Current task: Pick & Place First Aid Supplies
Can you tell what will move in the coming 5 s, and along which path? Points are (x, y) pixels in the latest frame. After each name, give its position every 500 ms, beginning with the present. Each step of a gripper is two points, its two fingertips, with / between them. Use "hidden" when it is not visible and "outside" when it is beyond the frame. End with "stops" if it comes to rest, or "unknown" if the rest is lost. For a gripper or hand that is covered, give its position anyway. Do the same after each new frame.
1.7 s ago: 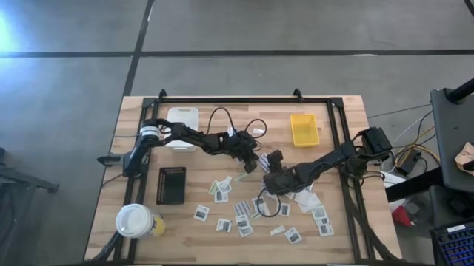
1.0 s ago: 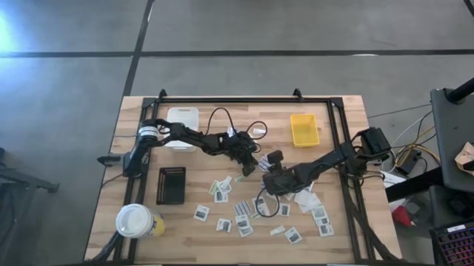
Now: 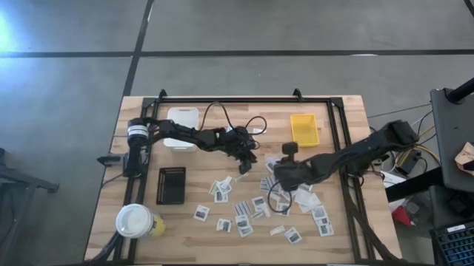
striped bandage packet: (276, 163) hidden hidden hidden hidden hidden hidden (304, 135) stops
robot's left gripper: (256, 159)/(257, 162) (252, 159)/(253, 162) (253, 164)/(253, 168) (254, 167)/(254, 171) (255, 167)/(254, 171) (255, 167)/(254, 171) (255, 167)/(254, 171) (253, 167)/(253, 171) (243, 170)/(243, 173) (226, 175)/(226, 178) (222, 181)/(223, 185)
robot's right gripper: (278, 161)/(278, 161) (293, 138)/(293, 138) (303, 125)/(303, 125) (306, 126)/(306, 126) (308, 128)/(308, 128) (307, 130)/(308, 129) (304, 134)/(308, 130) (301, 138)/(304, 136) (295, 149)/(297, 148) (293, 154)/(295, 152) (293, 155)/(294, 153)

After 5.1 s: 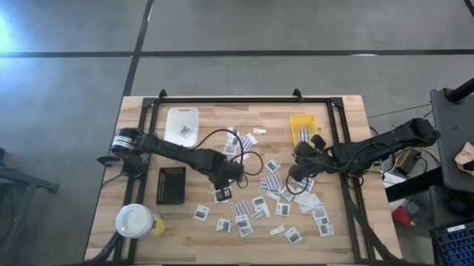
robot's left gripper: (224, 179)/(225, 183) (232, 179)/(234, 182) (233, 175)/(235, 178) (230, 178)/(233, 181) (230, 180)/(232, 183) (229, 179)/(231, 182) (226, 178)/(228, 181) (226, 179)/(227, 181) (226, 181)/(226, 181) (226, 180)/(226, 180) (211, 176)/(211, 176)

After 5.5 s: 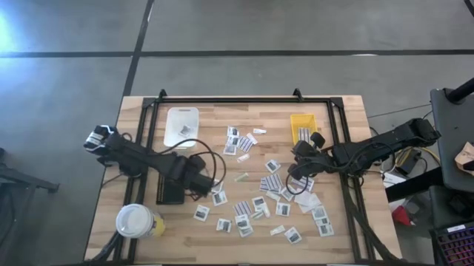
robot's left gripper: (187, 177)/(187, 177) (174, 186)/(174, 186) (173, 187)/(173, 187) (171, 184)/(174, 187) (176, 182)/(179, 186) (191, 167)/(195, 172) (215, 147)/(217, 152) (227, 125)/(229, 130) (231, 117)/(233, 121) (227, 119)/(230, 123) (227, 124)/(229, 127)

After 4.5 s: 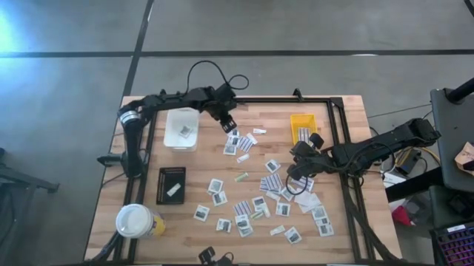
square wipe packet: (233, 133) (233, 133) (233, 133) (233, 134) (233, 134) (230, 134) hidden hidden (188, 123) (188, 130) hidden
robot's left gripper: (227, 119)/(230, 123) (227, 124)/(229, 127) (229, 126)/(231, 130) (228, 130)/(230, 132) (229, 130)/(229, 130) (226, 132)/(226, 132) (222, 128)/(222, 128) (203, 118)/(203, 118) (183, 113)/(183, 113) (178, 126)/(178, 126) (187, 127)/(187, 127)

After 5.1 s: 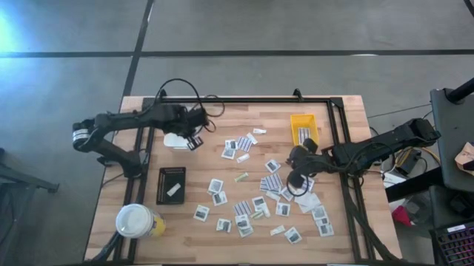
robot's left gripper: (191, 130)/(191, 130) (207, 148)/(207, 148) (222, 164)/(222, 164) (226, 174)/(226, 174) (235, 178)/(235, 178) stops
robot's right gripper: (287, 163)/(287, 161) (288, 177)/(289, 175) (285, 181)/(285, 179) (275, 184)/(274, 183) (264, 178)/(264, 176) (256, 179)/(255, 177) (254, 181)/(252, 177) (251, 178)/(248, 175) (249, 180)/(247, 176) (246, 180)/(244, 178) (246, 176)/(245, 174)

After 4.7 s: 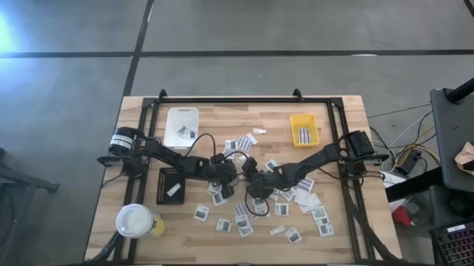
narrow green packet: (241, 177) (242, 177) (242, 177) (242, 177) (244, 177) (247, 177) (252, 177) (262, 177) hidden hidden hidden
robot's left gripper: (235, 179)/(235, 179) (235, 180)/(235, 180) (237, 181)/(237, 181) (237, 181)/(237, 181) (239, 178)/(240, 181) (231, 173)/(232, 178) (234, 170)/(235, 175) (244, 171)/(244, 177) (246, 173)/(246, 178) (248, 173)/(248, 179) (251, 173)/(251, 179)
robot's right gripper: (246, 178)/(244, 175) (249, 176)/(247, 173) (246, 178)/(245, 176) (245, 179)/(245, 179) (247, 178)/(247, 178) (250, 177)/(250, 177) (257, 172)/(257, 172) (264, 179)/(264, 179) (260, 180)/(260, 180) (259, 179)/(259, 179) (256, 178)/(256, 178)

